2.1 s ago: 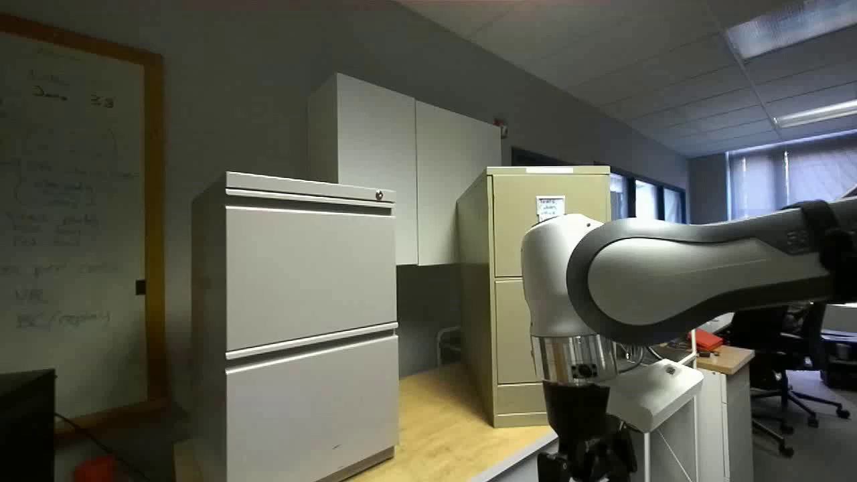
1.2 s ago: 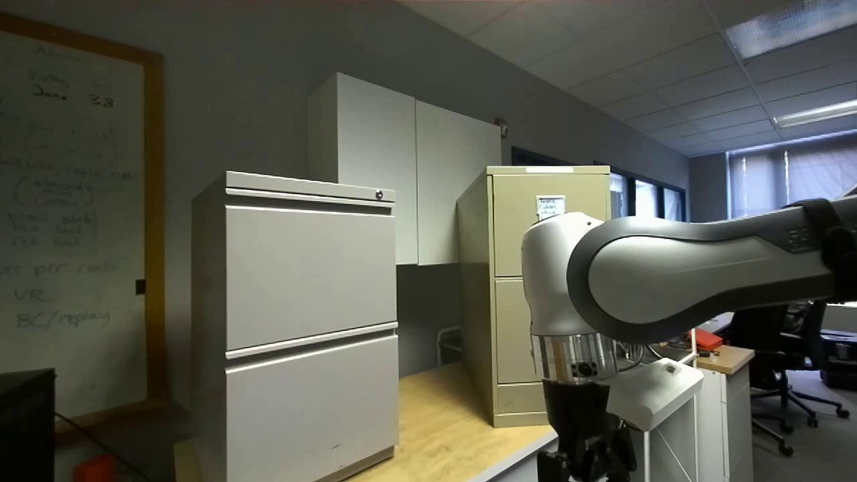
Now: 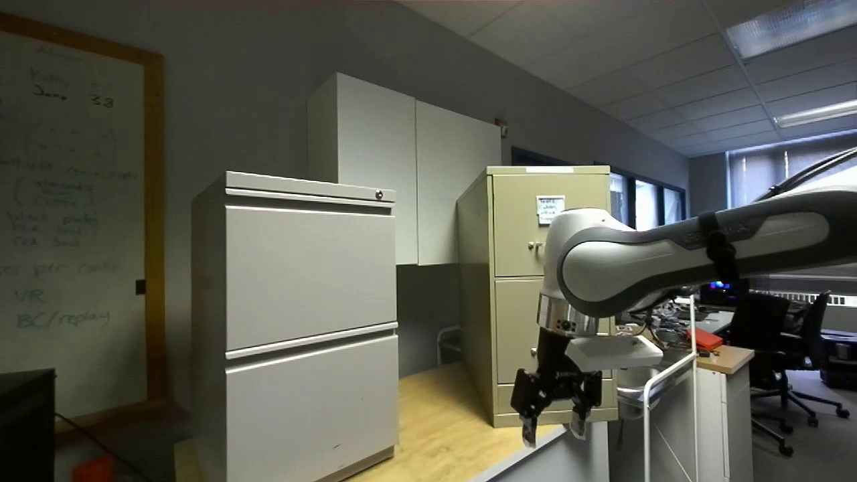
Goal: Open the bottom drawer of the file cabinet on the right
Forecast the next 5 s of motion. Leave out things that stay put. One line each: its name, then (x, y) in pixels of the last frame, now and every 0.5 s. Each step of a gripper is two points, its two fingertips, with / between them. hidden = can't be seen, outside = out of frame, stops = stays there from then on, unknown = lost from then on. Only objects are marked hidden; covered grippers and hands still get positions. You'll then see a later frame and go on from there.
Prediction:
gripper: (577, 433)/(533, 441) (558, 380)/(518, 370) (554, 375)/(520, 356) (569, 373)/(538, 350) (574, 371)/(545, 347) (553, 381)/(522, 358) (569, 361)/(539, 341) (589, 359)/(561, 338) (588, 364)/(565, 341) (579, 368)/(559, 346) (576, 379)/(555, 358)

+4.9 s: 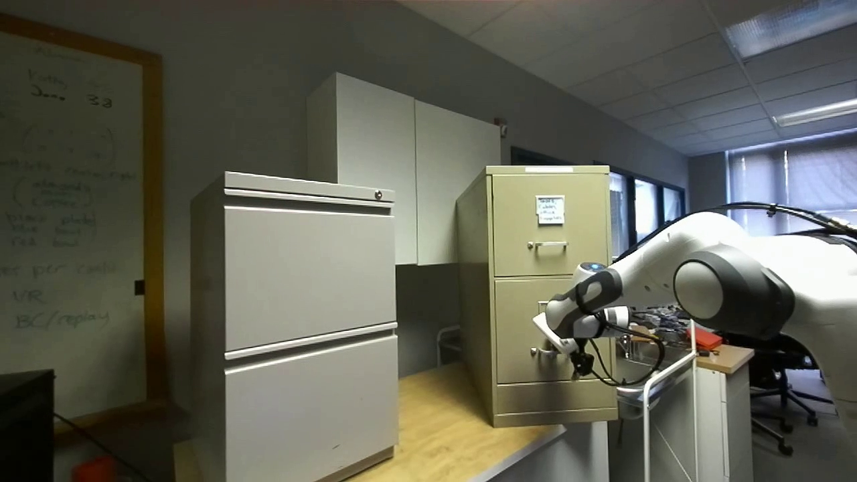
beige file cabinet drawer: (553, 331) (553, 331) (553, 331) (555, 332) (558, 334) (564, 339) (571, 346) (579, 353) (584, 358) stops
gripper: (576, 377)/(555, 355) (569, 373)/(555, 357) (558, 361)/(554, 357) (555, 360)/(553, 357) (556, 366)/(553, 363) (565, 375)/(563, 372) (575, 386)/(573, 382) (585, 396)/(583, 392) (592, 406)/(589, 400) (603, 436)/(590, 403) (612, 444)/(592, 402)

